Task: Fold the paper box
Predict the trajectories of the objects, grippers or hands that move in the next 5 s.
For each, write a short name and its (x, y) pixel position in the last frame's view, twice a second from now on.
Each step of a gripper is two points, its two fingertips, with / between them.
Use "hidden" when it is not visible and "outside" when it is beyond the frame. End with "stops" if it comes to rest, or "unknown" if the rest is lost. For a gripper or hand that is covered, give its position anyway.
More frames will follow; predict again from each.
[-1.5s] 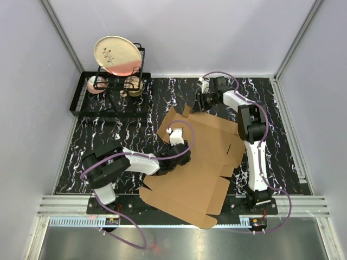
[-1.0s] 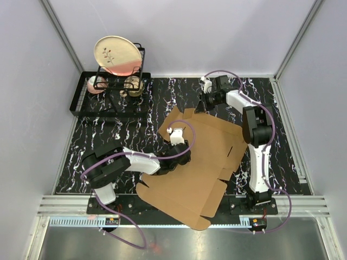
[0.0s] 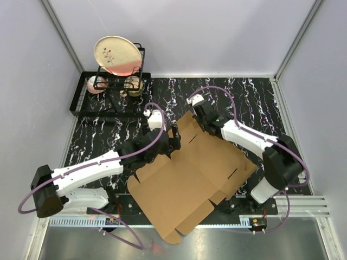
brown cardboard box: (190, 177) (189, 167) (189, 158) (191, 157) (194, 171) (195, 175) (195, 176) (195, 174) (195, 174) (197, 175) (203, 177)
robot's left gripper: (160, 135)/(179, 136) (149, 132)/(166, 130) (144, 146)/(156, 142) (153, 156)/(164, 152) (153, 146)/(165, 141) (150, 132)/(163, 127) (157, 133)/(170, 130) (164, 131)/(175, 129) (173, 127)/(179, 127) (179, 131)/(179, 131) (178, 131)/(178, 131)
robot's right gripper: (207, 122)/(207, 122) (209, 115)/(209, 115) (211, 110)/(211, 110) (199, 103)/(199, 103) (198, 122)/(198, 122) (198, 122)/(198, 122) (199, 123)/(199, 123) (199, 124)/(199, 124) (198, 125)/(198, 125) stops

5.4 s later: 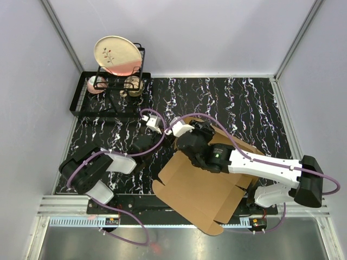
brown cardboard box: (206, 176) (206, 176) (206, 176) (205, 176) (202, 175) (194, 169) (187, 158) (188, 159) (186, 157) (188, 158) (192, 160)
robot's left gripper: (179, 132)/(179, 132) (178, 132)/(178, 132) (177, 133)/(177, 133) (177, 134)/(177, 134) (175, 133)/(175, 133) (172, 124)/(172, 124) (168, 117)/(169, 117) (168, 122)/(169, 122) (170, 116)/(171, 116) (171, 116)/(172, 116) (172, 129)/(173, 129)
robot's right gripper: (202, 127)/(207, 121) (214, 133)/(221, 127) (219, 137)/(224, 133) (220, 137)/(220, 137) (219, 135)/(219, 135) (213, 132)/(213, 132) (204, 126)/(204, 126) stops

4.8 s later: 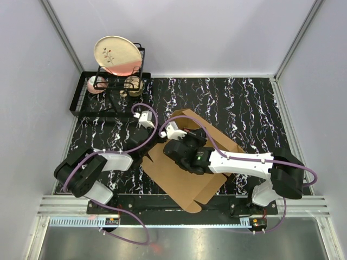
brown cardboard box: (192, 160) (193, 160) (194, 161) (194, 161) (194, 161) (194, 161) (194, 160) (196, 158) (197, 157) (207, 154) (213, 153)
robot's left gripper: (171, 128)/(172, 128) (178, 133)/(179, 133) (178, 138)/(182, 139) (164, 134)/(169, 134) (172, 130)/(176, 130) (179, 129)/(185, 130) (178, 132)/(187, 133) (185, 124)/(193, 127) (188, 123)/(195, 125) (188, 123)/(195, 125) (183, 130)/(190, 132)
robot's right gripper: (204, 127)/(204, 127) (206, 128)/(206, 128) (207, 130)/(207, 130) (207, 130)/(207, 130) (207, 130)/(207, 130) (207, 131)/(207, 131) (206, 131)/(206, 131) (206, 132)/(206, 132) (206, 133)/(206, 132) (205, 134)/(209, 130) (213, 124)/(220, 120)

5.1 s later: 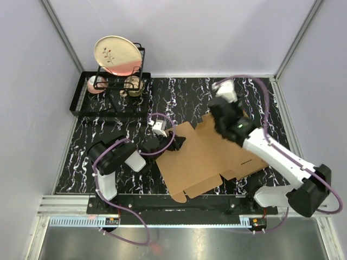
brown cardboard box: (213, 153) (213, 153) (212, 153) (212, 153) (212, 153) (211, 153) (212, 152) (197, 152) (185, 152) stops
robot's left gripper: (178, 136)/(185, 137) (168, 147)/(175, 146) (165, 149)/(171, 147) (165, 148)/(171, 146) (165, 148)/(170, 145) (165, 150)/(170, 148) (195, 145)/(201, 146) (182, 149)/(188, 147) (165, 151)/(171, 148) stops
robot's right gripper: (230, 108)/(240, 107) (250, 108)/(259, 110) (254, 123)/(262, 125) (251, 127)/(258, 128) (252, 130)/(252, 130) (254, 112)/(261, 116) (246, 115)/(254, 120) (245, 118)/(254, 123) (232, 116)/(243, 120) (225, 119)/(234, 123) (222, 125)/(227, 127)

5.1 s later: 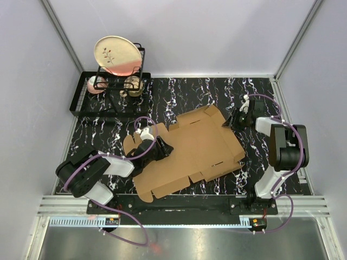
brown cardboard box: (184, 153) (185, 150) (191, 144) (196, 153) (201, 156) stops
robot's left gripper: (166, 151)/(172, 149) (167, 150)/(173, 148) (162, 149)/(170, 148) (153, 142)/(161, 139) (161, 131)/(168, 128) (172, 132)/(183, 130) (168, 130)/(177, 125) (166, 113)/(177, 111) (162, 121)/(174, 118) (166, 125)/(176, 125) (172, 126)/(182, 127)
robot's right gripper: (223, 125)/(227, 127) (224, 126)/(224, 126) (231, 119)/(231, 119) (222, 119)/(222, 119) (223, 124)/(223, 124) (220, 121)/(220, 121) (221, 124)/(221, 124) (219, 125)/(219, 125) (213, 120)/(213, 120) stops

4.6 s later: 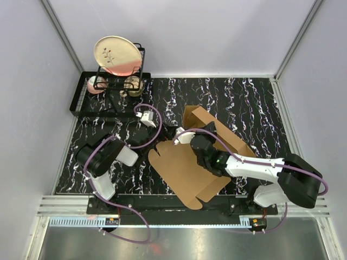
robot's left gripper: (168, 126)/(178, 126) (173, 127)/(183, 129) (181, 125)/(190, 127) (187, 123)/(192, 124) (188, 123)/(191, 124) (186, 132)/(187, 132) (175, 129)/(187, 131) (174, 132)/(186, 133) (175, 127)/(187, 129) (183, 124)/(194, 128) (186, 124)/(191, 126)

